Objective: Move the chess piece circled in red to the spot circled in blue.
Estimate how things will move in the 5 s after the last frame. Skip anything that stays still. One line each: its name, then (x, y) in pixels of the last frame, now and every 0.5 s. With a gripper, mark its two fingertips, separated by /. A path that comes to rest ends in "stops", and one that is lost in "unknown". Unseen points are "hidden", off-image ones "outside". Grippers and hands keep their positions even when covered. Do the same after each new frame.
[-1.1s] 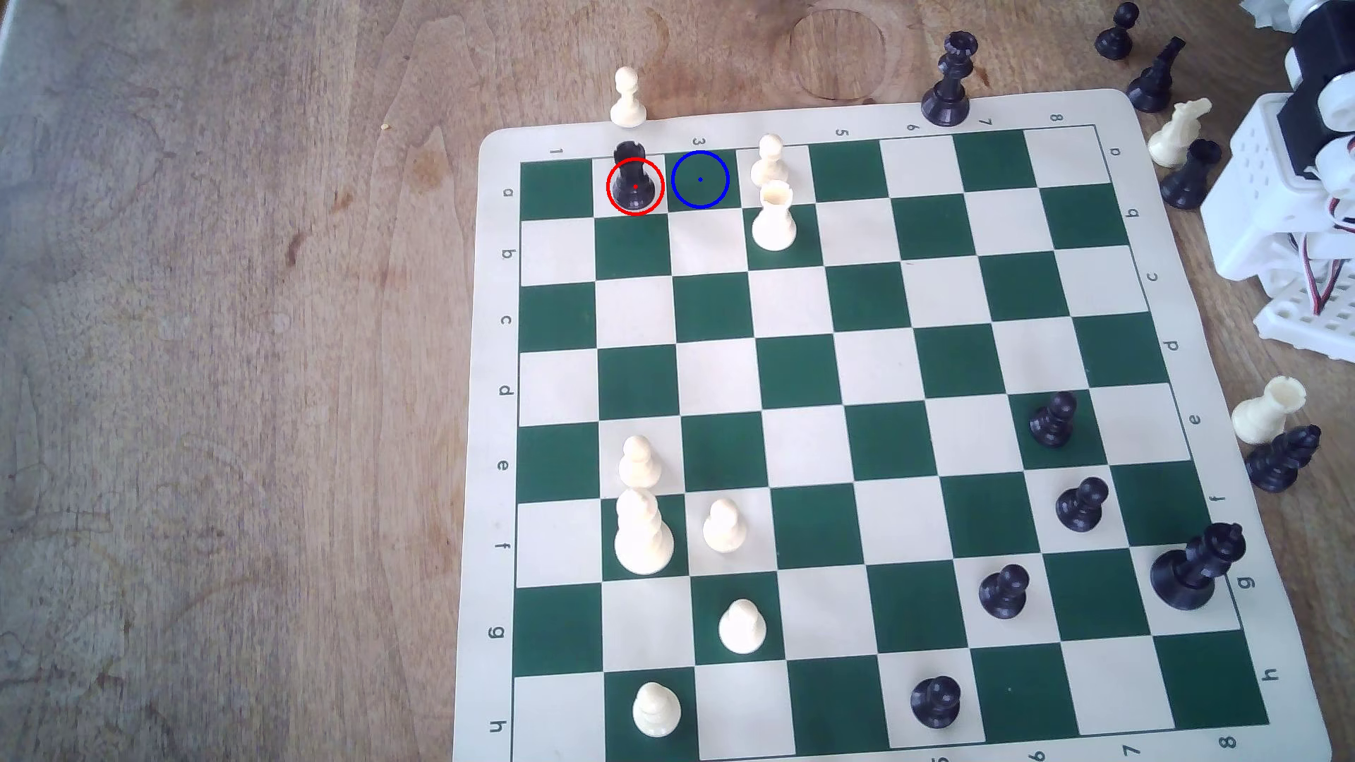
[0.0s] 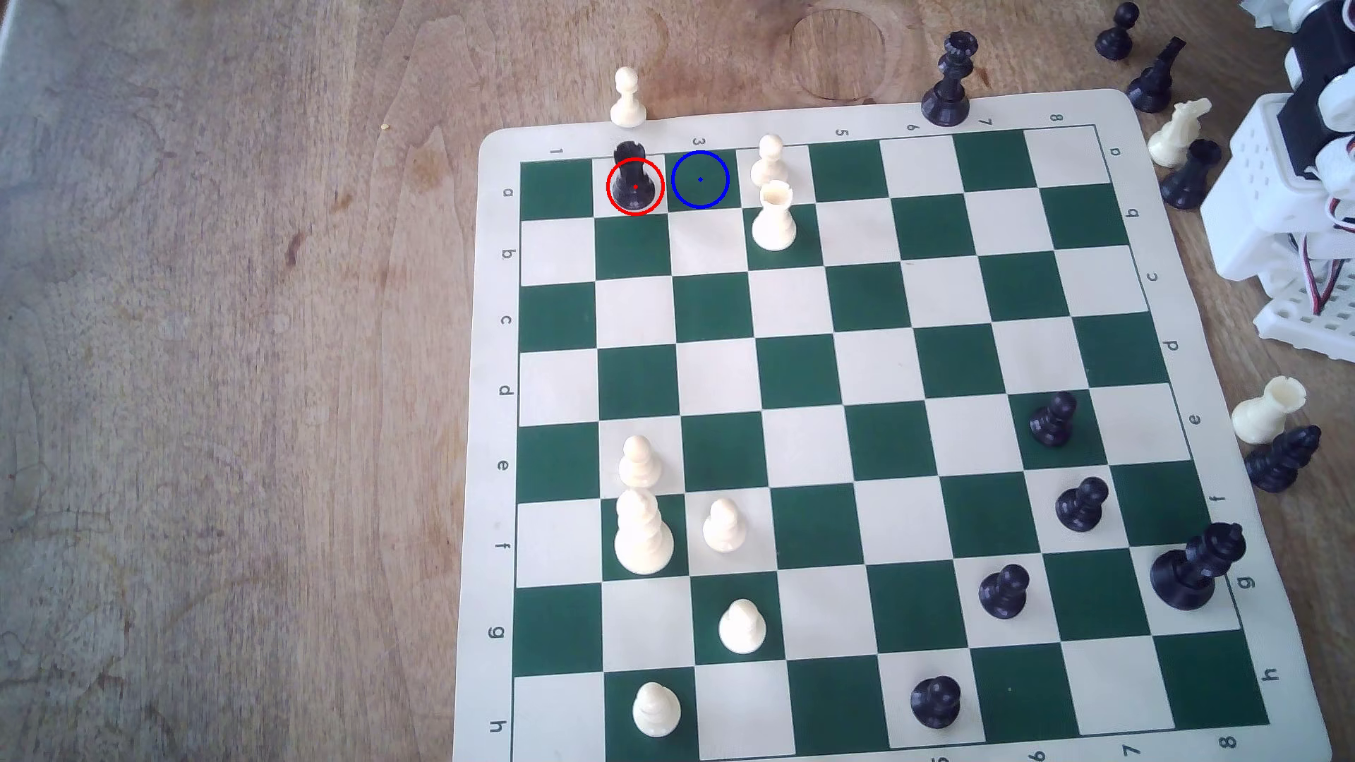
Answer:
gripper: outside outside (898, 12)/(897, 2) (675, 34)/(676, 22) (615, 97)/(622, 61) (628, 118)/(637, 81) (617, 150)/(625, 112) (615, 156)/(623, 119) (617, 169)/(626, 132) (617, 168)/(620, 158) (612, 174)/(615, 164)

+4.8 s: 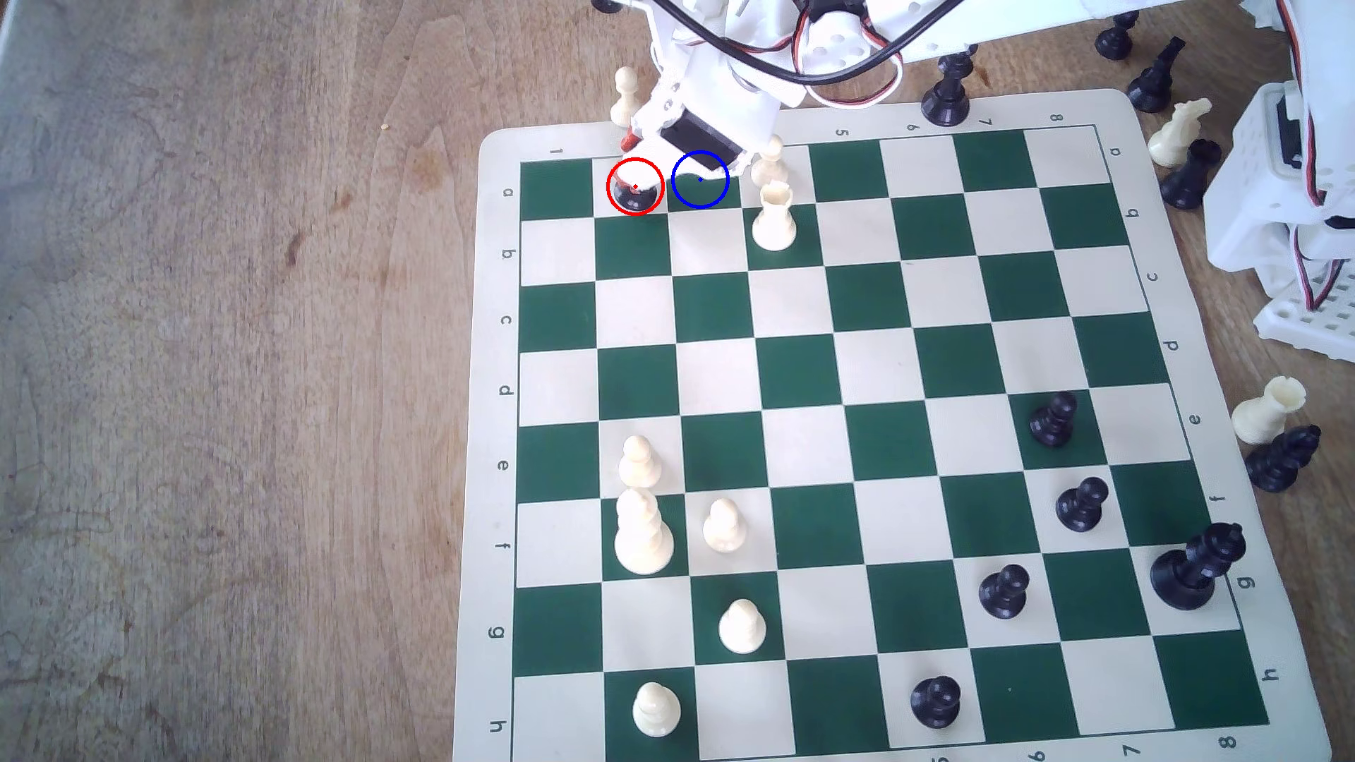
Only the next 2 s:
black rook: (633, 176) (647, 144) (684, 144) (700, 160) (701, 165)
gripper: (614, 178)/(617, 167) (609, 126)/(612, 116) (665, 155)/(666, 143) (679, 165)/(680, 154) (671, 174)/(677, 123)

